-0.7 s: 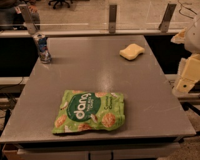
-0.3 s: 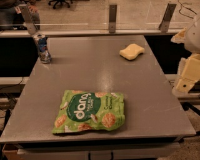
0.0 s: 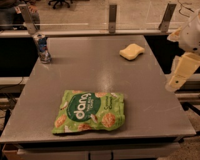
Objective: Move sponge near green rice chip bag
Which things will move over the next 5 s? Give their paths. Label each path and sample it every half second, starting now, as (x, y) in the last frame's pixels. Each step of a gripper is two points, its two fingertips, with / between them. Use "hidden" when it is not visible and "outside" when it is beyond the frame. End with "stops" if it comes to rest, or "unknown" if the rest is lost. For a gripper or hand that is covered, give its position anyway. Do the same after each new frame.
yellow sponge: (132, 52) (132, 52) (132, 52) (132, 52) (132, 52) (132, 52) (131, 52) (129, 50) (128, 45) (126, 45) (122, 51)
robot gripper with yellow fingers: (168, 38)/(169, 89) (161, 33)/(157, 75) (155, 31)/(147, 66) (149, 31)/(139, 60) (142, 36)/(133, 58) (133, 43)/(127, 59) (127, 47)/(126, 59) (124, 48)/(126, 56) (123, 43)/(125, 51) (121, 43)/(125, 51) (117, 48)/(123, 59)

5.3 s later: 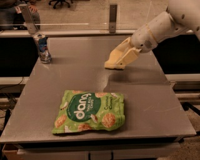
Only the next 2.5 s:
yellow sponge: (116, 59) (107, 65) (99, 70) (97, 76) (96, 78) (97, 79)
robot gripper with yellow fingers: (111, 56)/(118, 67) (102, 61)/(110, 72) (93, 66)/(102, 77) (91, 70)/(102, 85) (97, 65)/(107, 85) (106, 57)/(114, 82)

